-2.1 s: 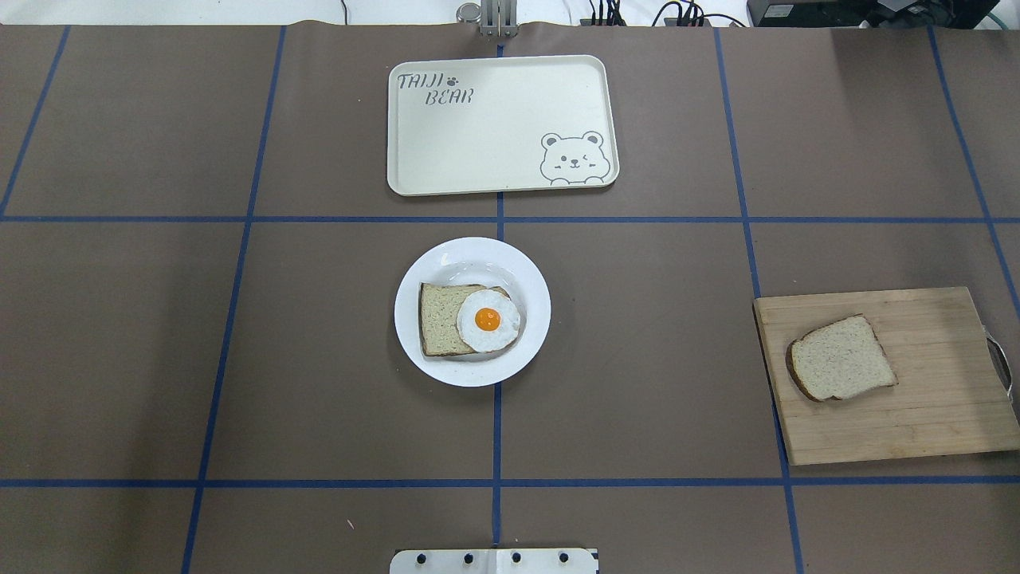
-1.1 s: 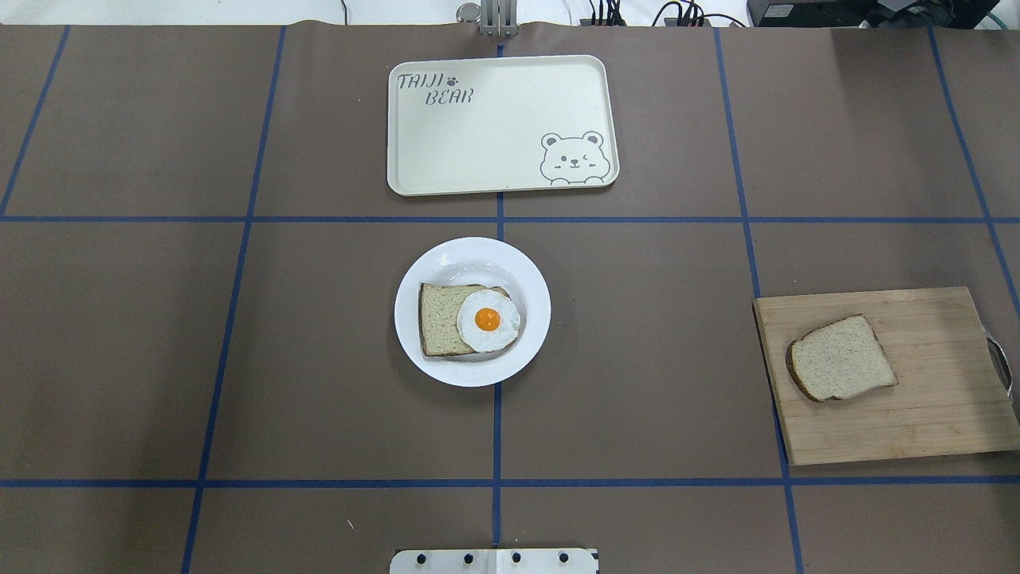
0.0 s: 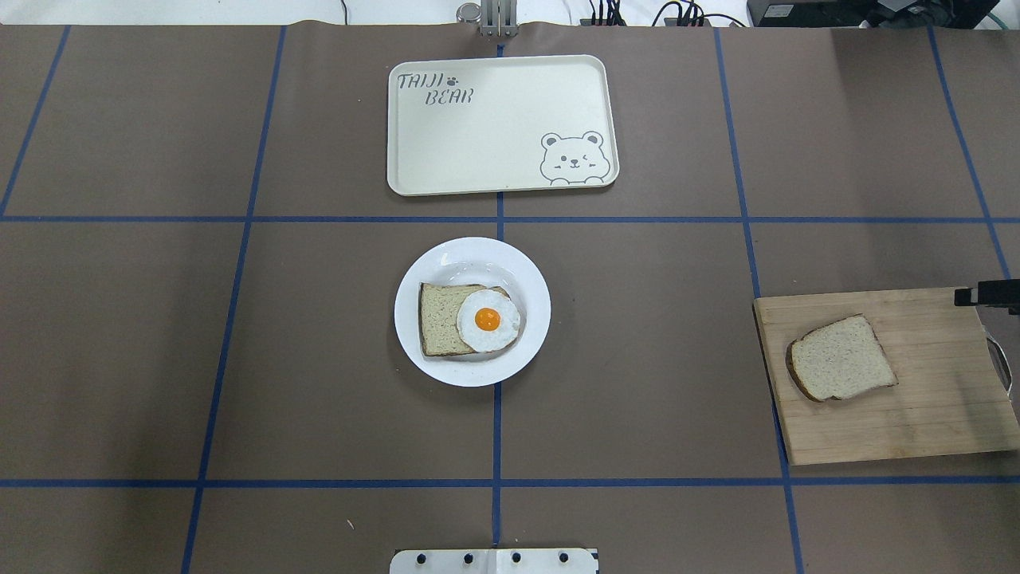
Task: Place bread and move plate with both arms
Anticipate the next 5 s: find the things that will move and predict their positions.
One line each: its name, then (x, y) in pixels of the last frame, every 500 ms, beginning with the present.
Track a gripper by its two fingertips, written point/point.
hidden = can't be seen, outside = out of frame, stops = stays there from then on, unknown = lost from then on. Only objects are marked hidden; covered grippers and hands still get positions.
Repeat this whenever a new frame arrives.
loose bread slice: (840, 359) (840, 359) (840, 359) (840, 359) (840, 359) (836, 359) (833, 358) (836, 353) (842, 332) (834, 299) (780, 257)
robot's right gripper: (953, 299)/(1003, 307) (867, 328)/(917, 335) (868, 347)/(913, 351) (865, 357)/(899, 358) (863, 363)/(894, 364) (868, 364)/(885, 364) (874, 363)/(877, 364) (883, 356)/(884, 357) (893, 332)/(895, 333) (893, 294)/(894, 294) (841, 248)/(843, 249)

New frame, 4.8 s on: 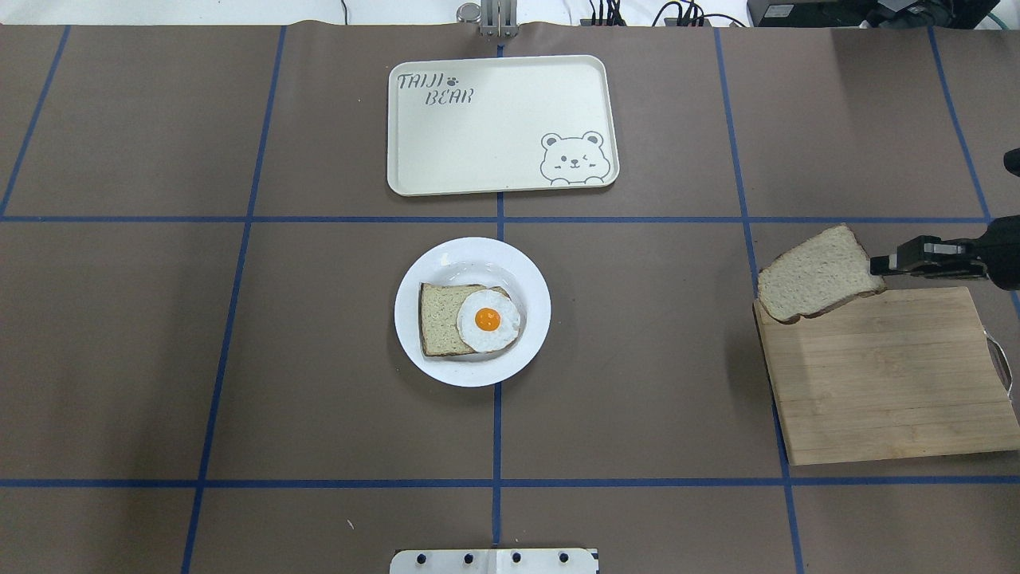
loose bread slice: (819, 274) (701, 236) (534, 257) (461, 299) (462, 313) (464, 316) stops
robot's left gripper: outside outside outside outside outside outside outside (113, 233)/(148, 229) (283, 307)/(318, 294) (387, 338)/(416, 324) (402, 337)/(419, 329)
robot's right gripper: (869, 267)/(870, 267) (749, 223)/(750, 223) (570, 247)/(572, 248) (488, 306)/(490, 307) (503, 312)/(506, 312) (546, 239)/(589, 250) (709, 178)/(766, 180) (938, 176)/(996, 167) outside outside outside

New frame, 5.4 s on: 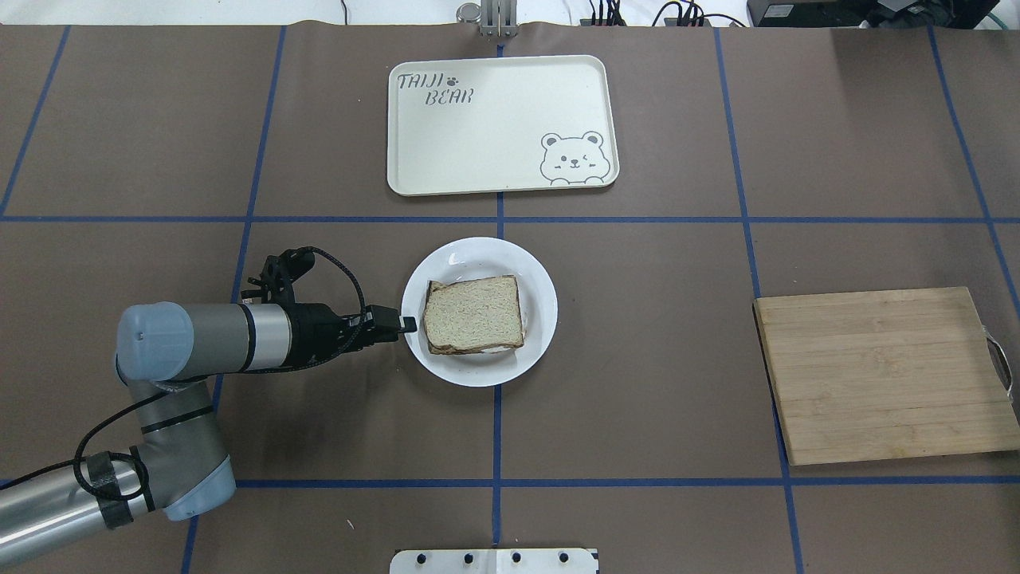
loose bread slice: (473, 314) (475, 313) (486, 310) (500, 257) (515, 186) (513, 149) (511, 112) (509, 95) stops
white round plate: (480, 311) (480, 311) (488, 310) (499, 263) (510, 200) (507, 163) (505, 126) (503, 109) stops
square bread slice: (470, 319) (470, 319) (479, 315) (491, 268) (504, 206) (502, 171) (501, 136) (500, 121) stops
fried egg: (496, 320) (496, 320) (505, 318) (519, 268) (534, 201) (529, 163) (524, 125) (522, 107) stops
robot's left gripper: (400, 334)/(417, 325) (417, 330)/(428, 324) (430, 325)/(435, 323) (443, 308)/(444, 306) (460, 227)/(461, 225) (459, 134)/(460, 131) (473, 131)/(474, 127) (482, 154)/(492, 138) (405, 180)/(446, 144) (204, 178)/(264, 180) outside/(5, 167)

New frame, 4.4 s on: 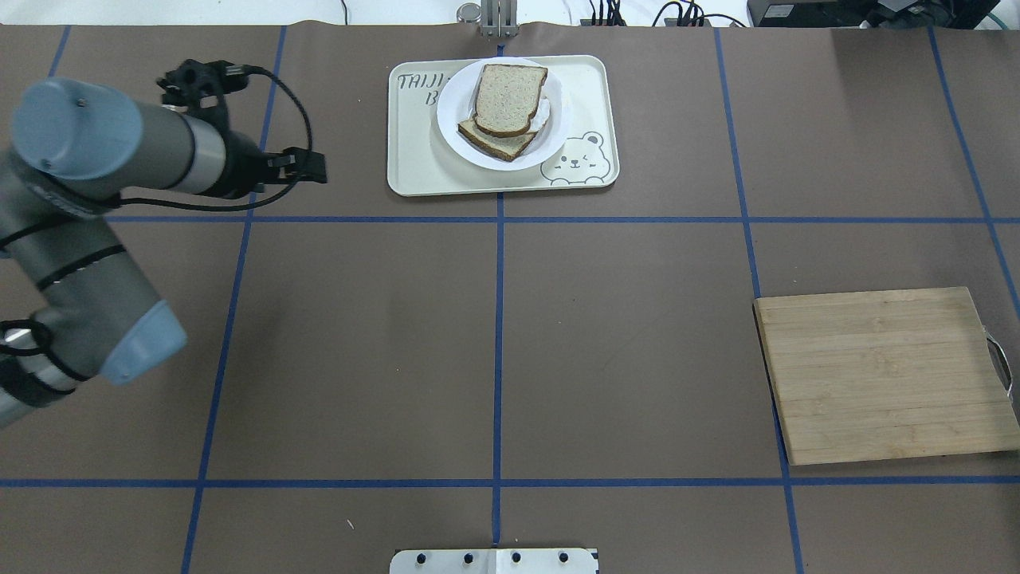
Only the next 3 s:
robot's left gripper: (255, 183)/(312, 177) outside/(57, 170) outside outside outside stops

